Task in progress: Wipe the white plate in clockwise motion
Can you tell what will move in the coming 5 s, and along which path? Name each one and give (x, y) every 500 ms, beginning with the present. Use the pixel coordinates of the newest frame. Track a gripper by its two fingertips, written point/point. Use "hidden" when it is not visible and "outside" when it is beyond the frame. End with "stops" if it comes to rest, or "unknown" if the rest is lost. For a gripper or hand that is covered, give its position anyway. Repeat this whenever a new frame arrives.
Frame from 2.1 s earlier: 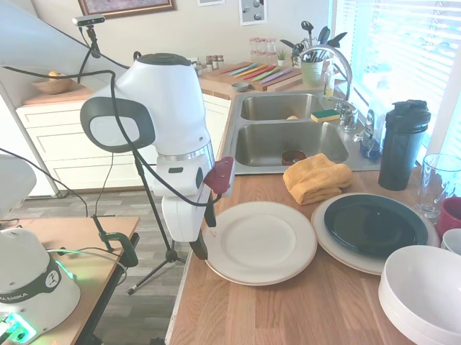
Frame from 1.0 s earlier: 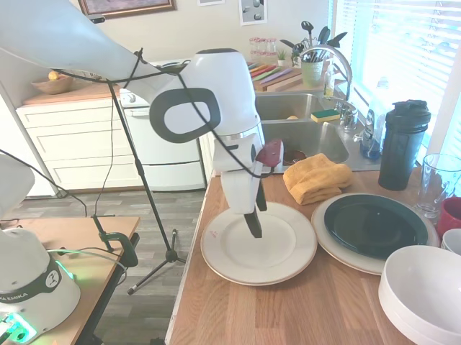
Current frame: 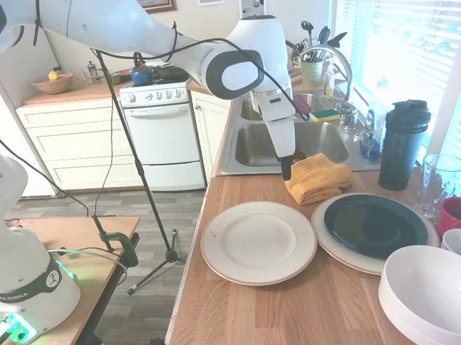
yellow towel: (316, 179) (316, 179) (317, 179) (317, 180) (318, 180) (318, 180) (314, 178) (310, 146) (288, 170) (266, 195) (251, 217)
gripper: (288, 176)/(283, 158) (300, 168)/(291, 153) (320, 175)/(306, 165) (322, 174)/(308, 166) (318, 178)/(309, 172) (314, 177)/(311, 174) (309, 171)/(309, 171) (305, 139)/(305, 139) (269, 138)/(269, 138) (237, 179)/(237, 179) (242, 211)/(242, 211)

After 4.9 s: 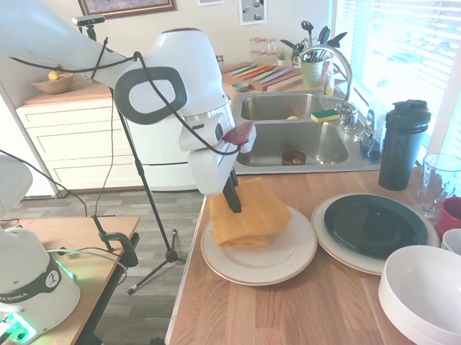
yellow towel: (248, 214) (263, 229) (277, 234) (271, 241) (254, 233) (257, 221) (285, 227) (290, 240) (264, 242) (242, 226) (262, 221)
gripper: (238, 207)/(238, 207) (253, 224)/(253, 224) (266, 232)/(266, 232) (263, 244)/(263, 244) (239, 226)/(239, 226) (247, 214)/(247, 214) (277, 224)/(277, 224) (283, 237)/(283, 237) (255, 241)/(255, 241) (231, 221)/(231, 221) (245, 212)/(245, 212)

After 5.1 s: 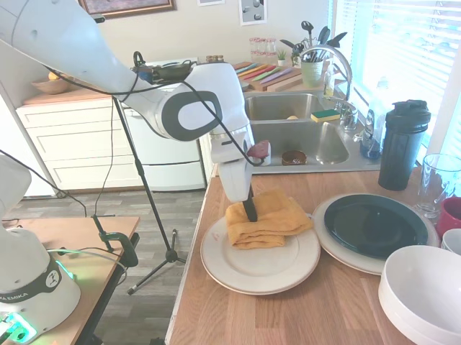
yellow towel: (267, 220) (287, 237) (280, 242) (260, 239) (248, 237) (270, 239) (304, 242) (352, 250) (367, 282) (364, 279) (355, 273)
gripper: (251, 215)/(251, 215) (278, 233)/(278, 233) (273, 247)/(273, 247) (244, 247)/(244, 247) (233, 229)/(233, 229) (254, 231)/(254, 231) (286, 231)/(286, 231) (335, 239)/(335, 239) (363, 283)/(363, 283) (360, 286)/(360, 286) (351, 263)/(351, 263)

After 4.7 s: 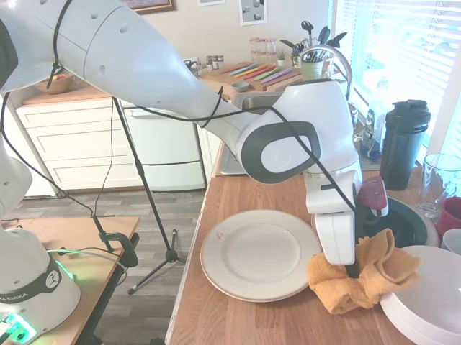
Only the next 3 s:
yellow towel: (361, 273) (352, 273) (342, 273) (334, 272) (332, 269) stops
white plate with gold rim: (261, 256) (256, 252) (250, 248) (245, 245) stops
gripper: (357, 275)/(357, 275) (346, 265)/(346, 265) (324, 261)/(324, 261) (324, 276)/(324, 276) (322, 271)/(322, 271) stops

